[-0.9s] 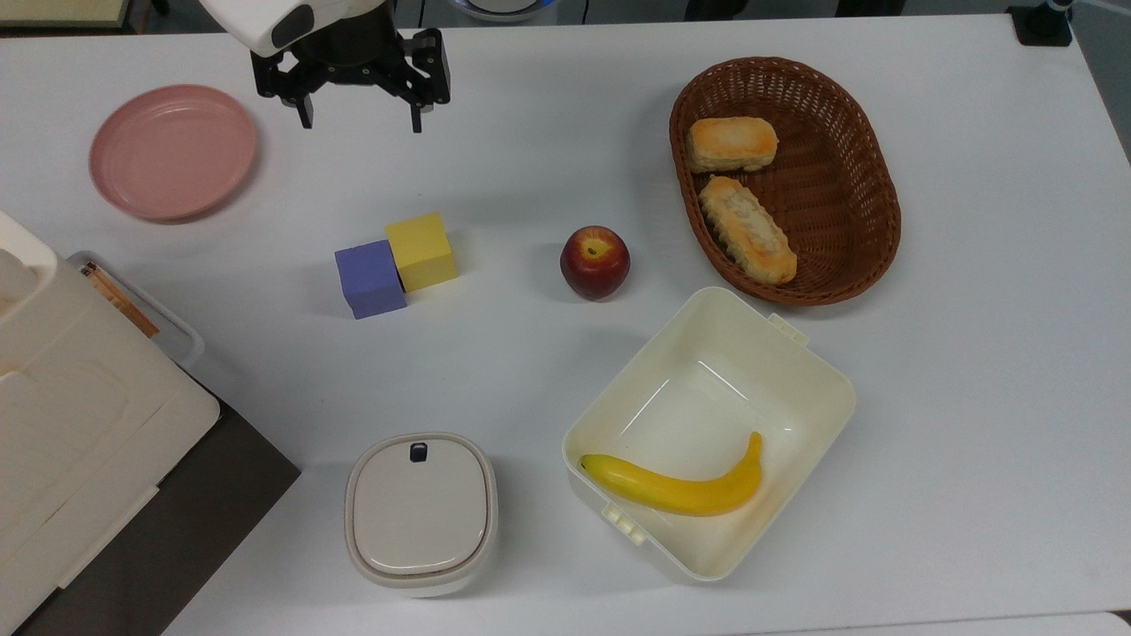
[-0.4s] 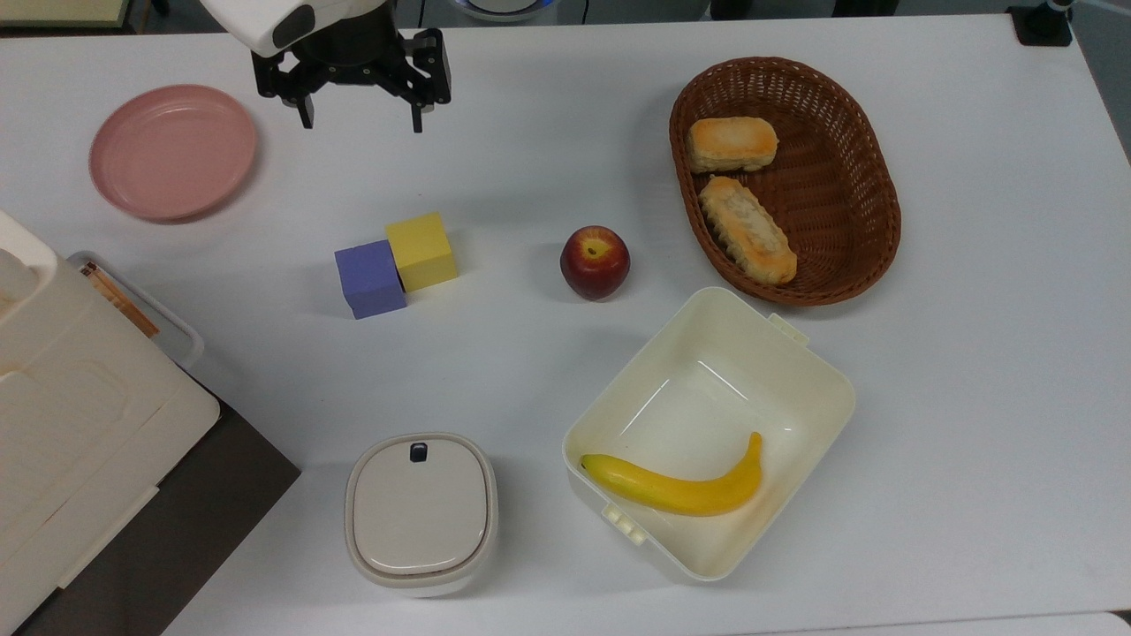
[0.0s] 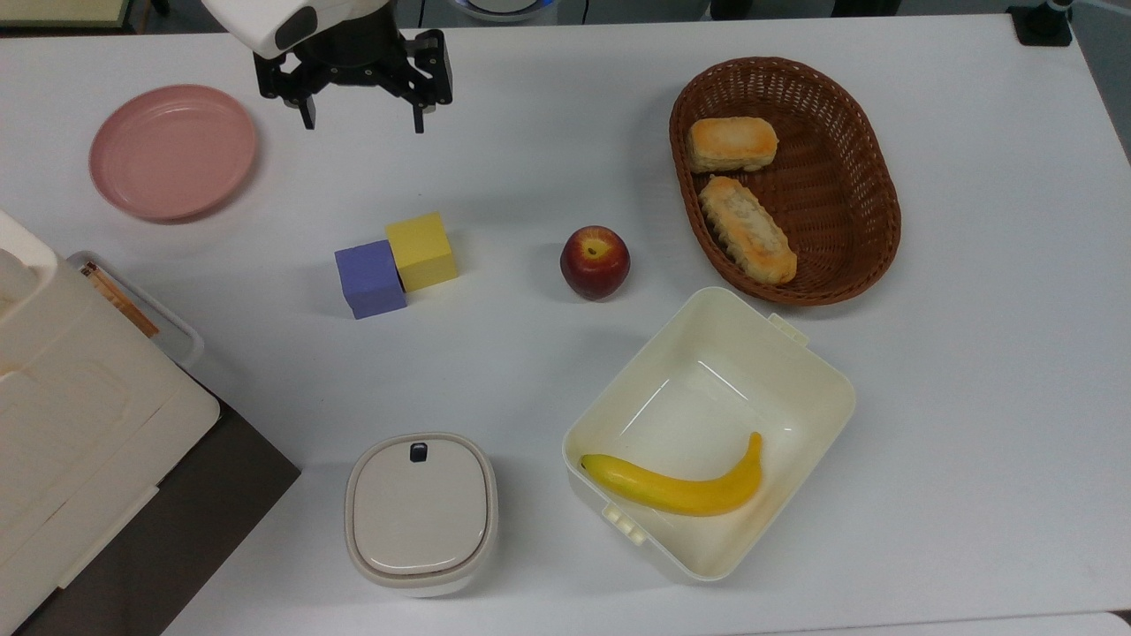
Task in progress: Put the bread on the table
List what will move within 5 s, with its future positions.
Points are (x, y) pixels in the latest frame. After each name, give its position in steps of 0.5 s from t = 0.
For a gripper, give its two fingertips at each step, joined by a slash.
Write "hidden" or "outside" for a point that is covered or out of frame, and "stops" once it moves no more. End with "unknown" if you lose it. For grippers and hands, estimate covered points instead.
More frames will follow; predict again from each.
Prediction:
gripper: (316, 119)/(415, 124) (335, 129)/(432, 131) (341, 133)/(438, 134) (349, 136)/(444, 135) (398, 151)/(488, 144) (436, 159)/(522, 147) (553, 147)/(632, 124) (650, 148)/(715, 115) (699, 147)/(748, 104) (712, 144)/(758, 98) (708, 140)/(744, 84)

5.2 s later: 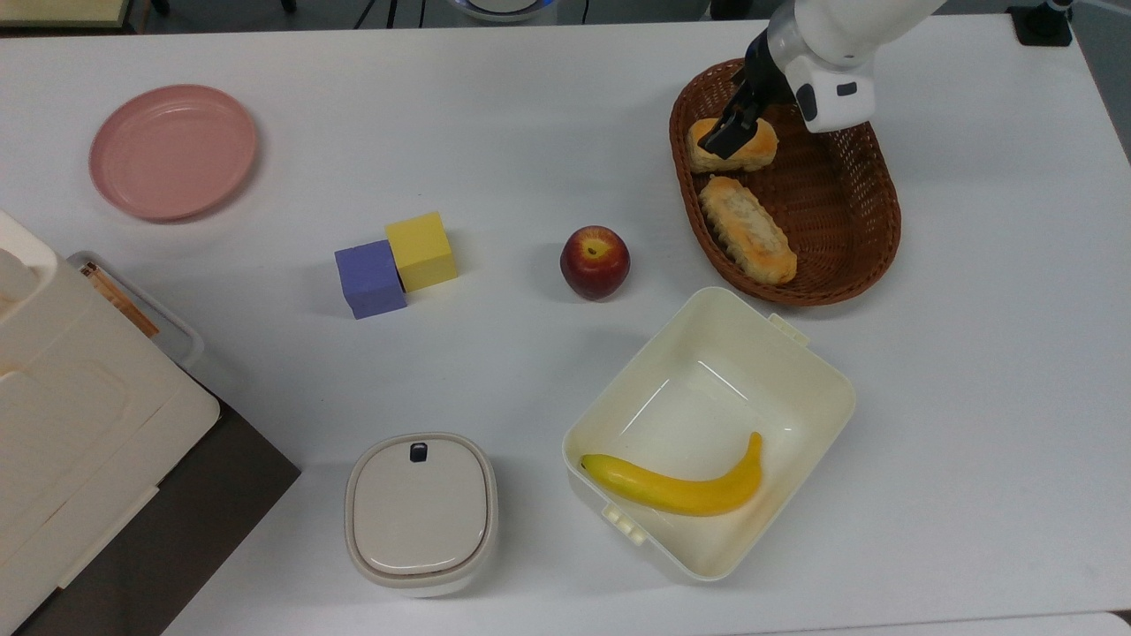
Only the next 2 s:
short golden bread roll: (732, 143) (732, 143) (732, 140) (719, 130) (634, 125)
gripper: (708, 145)/(737, 87) (701, 153)/(719, 91) (707, 170)/(720, 118) (717, 122)/(720, 112) (632, 109)/(639, 100)

